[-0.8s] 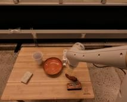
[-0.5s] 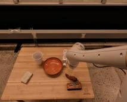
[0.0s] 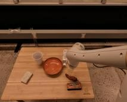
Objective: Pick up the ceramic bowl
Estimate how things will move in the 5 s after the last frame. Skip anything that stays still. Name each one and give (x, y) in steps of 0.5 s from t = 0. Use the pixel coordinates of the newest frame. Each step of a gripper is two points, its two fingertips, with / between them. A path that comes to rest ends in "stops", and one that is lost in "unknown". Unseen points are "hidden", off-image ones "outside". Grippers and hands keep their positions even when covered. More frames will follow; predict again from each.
robot's right gripper: (69, 74)/(73, 62) (69, 74)/(73, 62) (69, 74)/(73, 62) (69, 74)/(73, 62) (69, 74)/(73, 62) (69, 74)/(73, 62) (69, 74)/(73, 62) (63, 79)/(65, 66) (58, 80)/(59, 67) (55, 80)/(56, 67) (55, 79)/(55, 69)

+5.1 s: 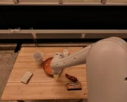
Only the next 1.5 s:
orange ceramic bowl: (53, 66) (55, 66) (56, 65) (55, 64)
robot's right gripper: (55, 79)/(55, 69) (55, 75)/(55, 73) (55, 73)/(55, 72) (53, 72)/(53, 71)

